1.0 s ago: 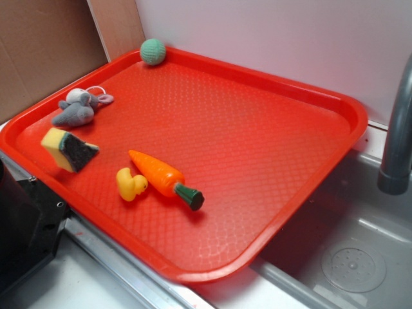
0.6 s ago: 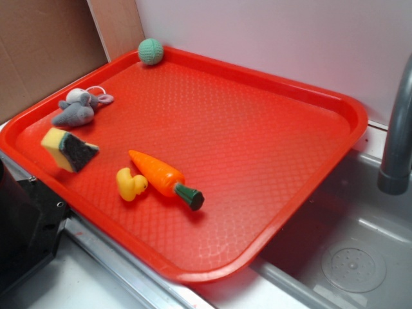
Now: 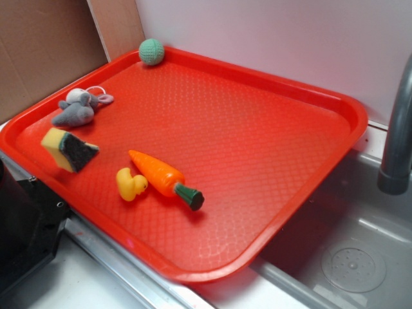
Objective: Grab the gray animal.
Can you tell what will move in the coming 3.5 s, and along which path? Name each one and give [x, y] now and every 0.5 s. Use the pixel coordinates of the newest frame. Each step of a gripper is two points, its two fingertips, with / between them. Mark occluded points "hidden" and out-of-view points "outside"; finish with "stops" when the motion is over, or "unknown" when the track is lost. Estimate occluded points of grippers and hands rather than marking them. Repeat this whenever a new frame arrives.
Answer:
gray plush animal: [80, 108] [80, 108] [80, 108] [80, 108] [86, 104] [89, 89] [101, 42] [100, 3]
robot's right gripper: outside [21, 22]/[71, 9] [43, 73]/[89, 58] [70, 105]/[111, 91] [84, 113]/[115, 104] [89, 97]/[120, 91] [106, 51]/[138, 46] [110, 4]/outside

